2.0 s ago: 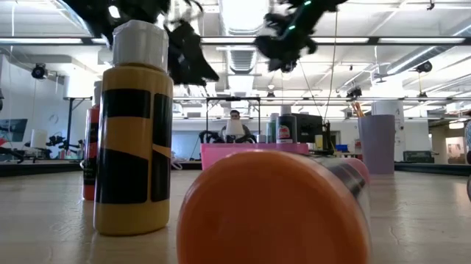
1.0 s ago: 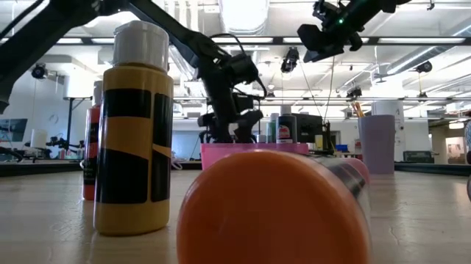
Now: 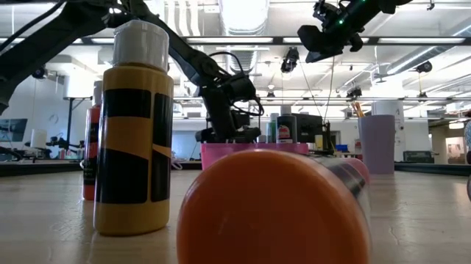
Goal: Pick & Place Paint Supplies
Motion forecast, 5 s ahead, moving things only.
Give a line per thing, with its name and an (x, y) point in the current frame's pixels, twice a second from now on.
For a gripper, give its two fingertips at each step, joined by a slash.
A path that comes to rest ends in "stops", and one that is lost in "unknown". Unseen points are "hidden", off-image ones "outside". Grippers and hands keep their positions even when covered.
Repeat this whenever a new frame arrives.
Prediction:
small gray paint bottle with white cap: hidden hidden hidden (235, 129) (238, 102) (243, 67) (245, 54) (246, 56) (250, 62) (252, 71) (252, 71)
robot's left gripper: (227, 163)/(243, 165) (232, 163)/(241, 164) (229, 153)/(235, 154) (230, 132)/(236, 133) (238, 77)/(241, 74) (241, 67)/(242, 64) (241, 67)/(242, 64) (242, 70)/(242, 66) (243, 84)/(244, 81) stops
robot's right gripper: (306, 62)/(310, 62) (305, 66)/(311, 66) (304, 67)/(311, 67) (305, 71)/(309, 71) (279, 47)/(282, 50) (271, 24)/(273, 35) (252, 32)/(255, 45) (242, 41)/(245, 49) (255, 33)/(257, 42) (263, 43)/(265, 51) (260, 55)/(263, 64)

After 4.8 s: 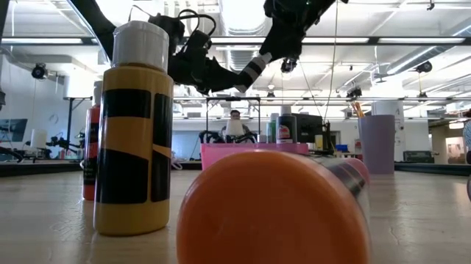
small gray paint bottle with white cap: (252, 71) (252, 72) (252, 72) (252, 79) (249, 100) (247, 122) (245, 140) (249, 146) (251, 150) (250, 152) (247, 154)
robot's left gripper: (244, 83)/(245, 80) (244, 83)/(245, 80) (244, 83)/(245, 80) (243, 85)/(245, 81) (231, 72)/(238, 66) (230, 75)/(237, 70) stops
robot's right gripper: (261, 52)/(264, 61) (260, 56)/(263, 63) (261, 58)/(262, 62) (265, 64)/(267, 67) (253, 85)/(255, 86) (247, 115)/(249, 115) (247, 129)/(248, 128) (251, 132)/(252, 131) (250, 134)/(251, 133) (251, 139)/(252, 139) (251, 140)/(254, 138)

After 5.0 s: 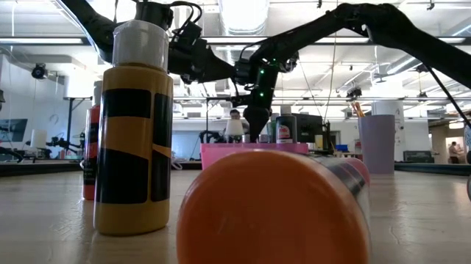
robot's left gripper: (230, 76)/(236, 71) (230, 76)/(236, 72) (230, 80)/(235, 75) (222, 85)/(223, 80) (213, 98)/(201, 95) (227, 132)/(214, 131) (228, 155)/(215, 160) (230, 157)/(218, 163) (231, 157)/(221, 163) (230, 168)/(221, 174) (226, 172)/(222, 173)
robot's right gripper: (251, 140)/(254, 138) (246, 123)/(248, 120) (269, 85)/(271, 85) (289, 76)/(290, 76) (274, 74)/(274, 74) stops

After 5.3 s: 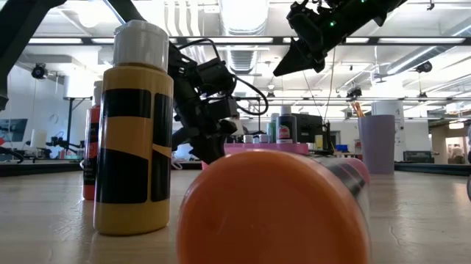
robot's left gripper: (224, 173)/(224, 173) (222, 173)/(222, 174) (226, 165)/(226, 165) (228, 161)/(228, 161) (234, 153)/(234, 153) (235, 152)/(235, 152) (237, 150)/(237, 150) (225, 156)/(224, 156) (228, 161)/(215, 167) (224, 174)/(212, 179) (217, 185)/(213, 187)
robot's right gripper: (274, 74)/(274, 74) (274, 74)/(274, 74) (277, 78)/(277, 78) (286, 98)/(286, 98) (265, 142)/(270, 148) (252, 161)/(261, 169) (258, 167)/(259, 167) (258, 167)/(259, 167) (264, 172)/(264, 172) stops

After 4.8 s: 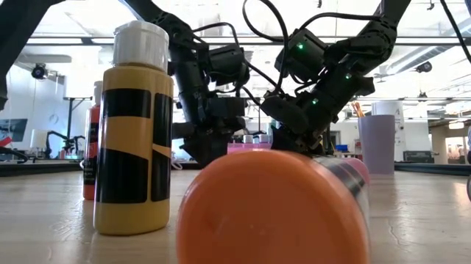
black-handled paintbrush: hidden hidden hidden hidden hidden hidden (288, 147) (294, 137) (300, 126) (325, 126) (340, 88)
robot's left gripper: (219, 184)/(210, 187) (216, 185)/(216, 185) (219, 174)/(219, 174) (226, 163)/(226, 163) (226, 156)/(226, 156) (224, 154)/(224, 154) (238, 140)/(238, 140) (250, 124)/(250, 124) (247, 126)/(246, 126) (236, 121)/(232, 123) (277, 93)/(280, 90)
robot's right gripper: (264, 172)/(264, 172) (264, 172)/(264, 172) (246, 152)/(249, 155) (243, 148)/(251, 156) (249, 154)/(256, 159) (267, 129)/(274, 133) (267, 123)/(274, 129) (268, 135)/(274, 139) (272, 137)/(272, 137) (300, 139)/(300, 139) (313, 94)/(313, 94)

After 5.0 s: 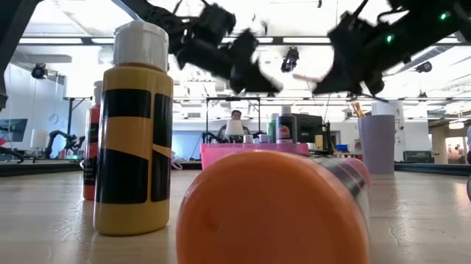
black-handled paintbrush: (340, 88) (343, 49) (344, 30) (342, 24) (341, 20) (342, 20) (341, 22) (338, 30) (332, 41) (320, 60) (295, 74)
robot's left gripper: (277, 93)/(280, 90) (296, 43)/(300, 37) (299, 21)/(301, 12) (304, 0)/outside outside outside outside (309, 11)/(309, 11) (306, 9)/(306, 9) (299, 22)/(299, 22) (286, 33)/(286, 33)
robot's right gripper: (313, 94)/(313, 94) (316, 37)/(316, 37) (315, 29)/(315, 30) (313, 18)/(313, 18) (313, 18)/(313, 19) (313, 18)/(313, 18) (313, 18)/(313, 18) (313, 22)/(314, 27) (313, 18)/(314, 31) (307, 25)/(308, 34) (290, 40)/(294, 49)

